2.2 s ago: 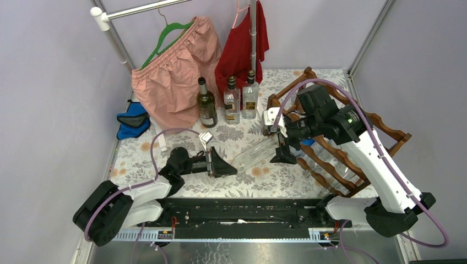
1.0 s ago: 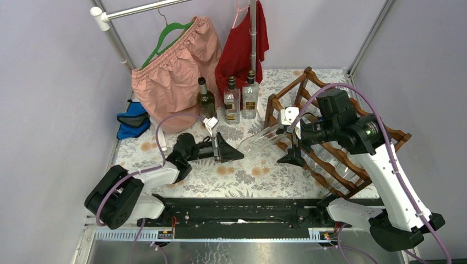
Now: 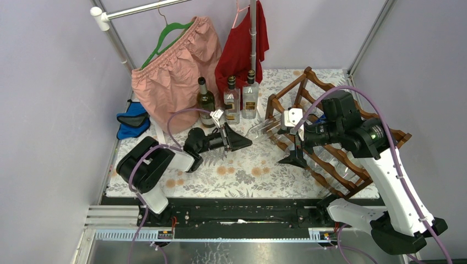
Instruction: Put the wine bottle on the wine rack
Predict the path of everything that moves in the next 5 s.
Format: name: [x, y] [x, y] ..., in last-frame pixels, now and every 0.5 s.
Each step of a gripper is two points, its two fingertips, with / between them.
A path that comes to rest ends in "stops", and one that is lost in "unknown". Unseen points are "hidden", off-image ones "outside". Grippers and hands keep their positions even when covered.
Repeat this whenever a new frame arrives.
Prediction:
clear glass bottle: [268, 127] [276, 120] [285, 115] [292, 111] [297, 110] [300, 109] stops
robot's left gripper: [252, 142]/[253, 140] [258, 137]/[258, 135] [268, 130]/[269, 129] [274, 128]/[276, 127] [277, 128]/[279, 127] [279, 127]/[281, 125] [282, 125]/[284, 123] [285, 123]/[288, 121] [287, 122]/[290, 121] stops

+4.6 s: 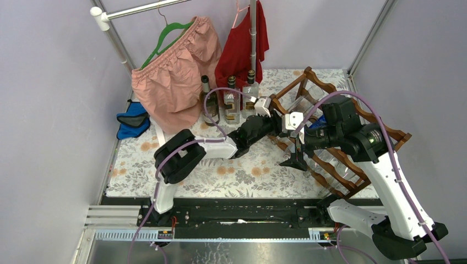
robot's left gripper: [286, 121]/[291, 122] [285, 121]/[291, 123] [283, 121]/[293, 124] [277, 118]/[292, 122] [266, 129]/[281, 134] [235, 140]/[253, 151] [212, 99]/[233, 105] [189, 94]/[210, 95] [181, 92]/[202, 91] [184, 86]/[205, 85] [198, 83]/[214, 83]
robot's right gripper: [280, 163]/[280, 136] [280, 163]/[280, 136] [280, 162]/[280, 136] [280, 163]/[280, 136] [281, 163]/[281, 136] [279, 174]/[277, 148] [284, 166]/[286, 140] [282, 160]/[284, 136] [276, 139]/[280, 116] [274, 140]/[278, 117] [274, 141]/[277, 119]

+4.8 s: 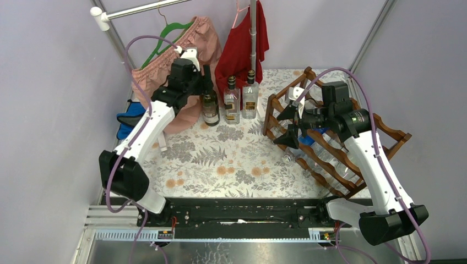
dark green wine bottle: [209, 104] [211, 115] [213, 126] [223, 140] [239, 157] [245, 158] [247, 157] [252, 162] [253, 163] stops
robot's left gripper: [195, 83]/[213, 83] [203, 81]/[211, 82] [201, 98]/[208, 100] [221, 133]/[226, 136] [233, 138]/[236, 142] [233, 134]/[237, 138] [233, 132]/[237, 135] [226, 140]/[236, 148] [216, 158]/[224, 158] [220, 177]/[226, 172] [230, 184]/[235, 180]
robot's right gripper: [274, 141]/[277, 119] [274, 141]/[277, 119] [273, 144]/[276, 121] [261, 160]/[257, 138] [251, 169]/[248, 148] [247, 172]/[246, 153] [244, 170]/[243, 156] [251, 177]/[248, 162] [254, 183]/[248, 166] [258, 179]/[250, 161] [258, 172]/[251, 154]

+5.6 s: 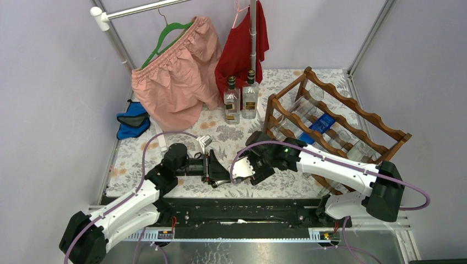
dark green wine bottle: [252, 168] [252, 168] [252, 168] [252, 168] [252, 168] [251, 168] [250, 168] [249, 168] [250, 167] [257, 163] [265, 157]
robot's left gripper: [233, 183]/[236, 180] [233, 183]/[235, 180] [233, 184]/[235, 183] [234, 185]/[235, 184] [234, 186]/[236, 184] [234, 186]/[236, 184] [234, 187]/[235, 186] [233, 188]/[234, 187] [232, 188]/[233, 187] [237, 185]/[238, 183] [247, 178]/[248, 177]
robot's right gripper: [259, 170]/[251, 153] [259, 170]/[252, 153] [260, 171]/[252, 154] [261, 172]/[253, 155] [261, 173]/[253, 156] [260, 174]/[253, 156] [260, 175]/[252, 158] [259, 177]/[251, 158] [253, 174]/[245, 150] [270, 144]/[271, 116] [274, 128]/[281, 103]

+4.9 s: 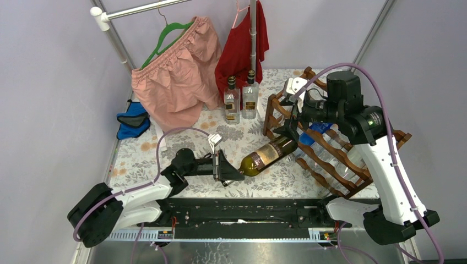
dark green wine bottle: [265, 158] [269, 155] [273, 153] [277, 151] [283, 147] [293, 143] [301, 136] [308, 131] [313, 127] [315, 126] [317, 125]
robot's left gripper: [246, 179]/[247, 178] [252, 175]/[253, 173] [256, 173]/[256, 172] [259, 171]/[260, 170] [266, 167]/[267, 166] [276, 160]/[277, 159] [286, 151]/[287, 151] [294, 143]/[296, 142] [298, 140]/[300, 139] [299, 142]/[302, 141] [301, 141]/[304, 140]

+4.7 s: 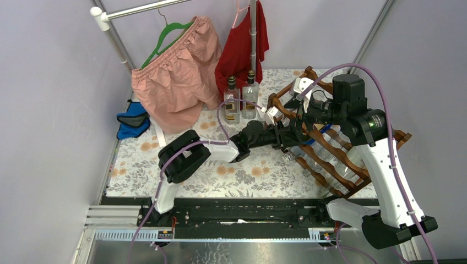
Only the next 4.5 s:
dark green wine bottle: [315, 126] [318, 125] [319, 125] [321, 125] [323, 125] stops
robot's left gripper: [299, 142]/[302, 141] [302, 141]/[305, 140] [303, 141]/[306, 140] [303, 140]/[308, 141] [304, 140]/[309, 142] stops

